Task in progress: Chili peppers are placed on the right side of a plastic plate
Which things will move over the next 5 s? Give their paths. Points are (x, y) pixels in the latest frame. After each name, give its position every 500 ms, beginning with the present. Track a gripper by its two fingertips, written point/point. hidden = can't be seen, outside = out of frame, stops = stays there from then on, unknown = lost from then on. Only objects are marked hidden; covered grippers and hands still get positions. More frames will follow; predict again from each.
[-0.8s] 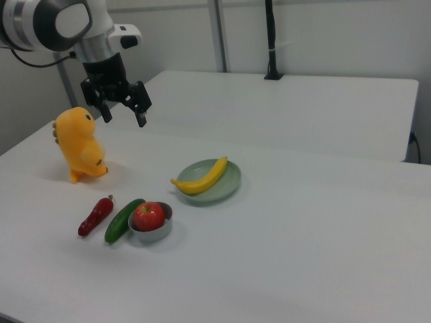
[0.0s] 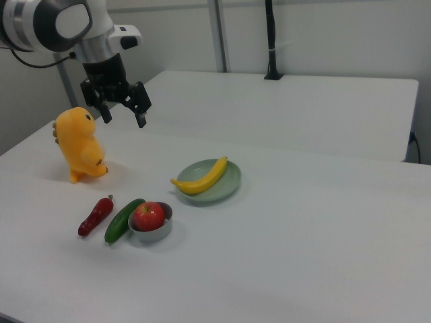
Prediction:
gripper: (142, 125)/(111, 122) (142, 130)/(111, 127) (121, 149)/(89, 147) (96, 173)/(63, 173) (92, 191)/(60, 190) (93, 203)/(62, 202) (96, 212)/(67, 209) (102, 218)/(74, 216) (105, 219)/(77, 217) (106, 220)/(79, 218) (98, 223)/(89, 222)

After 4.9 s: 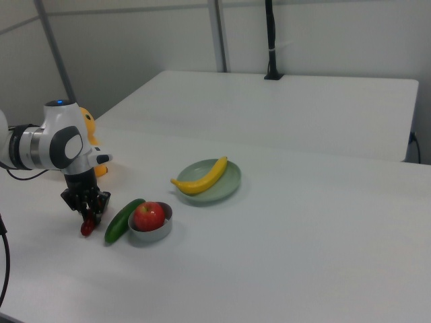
red chili pepper: (94, 215) (98, 201) (117, 183) (147, 162) (178, 160) (208, 169) (239, 179) (251, 184) (252, 186) stops
gripper: (98, 223)/(89, 222) (99, 215)/(90, 214) (121, 180)/(112, 179) (151, 162)/(142, 161) (188, 162)/(178, 160) (228, 169)/(219, 167) (251, 187)/(242, 185) (255, 193)/(245, 191) (264, 189)/(238, 183) (265, 156)/(237, 151) (224, 131)/(194, 126)

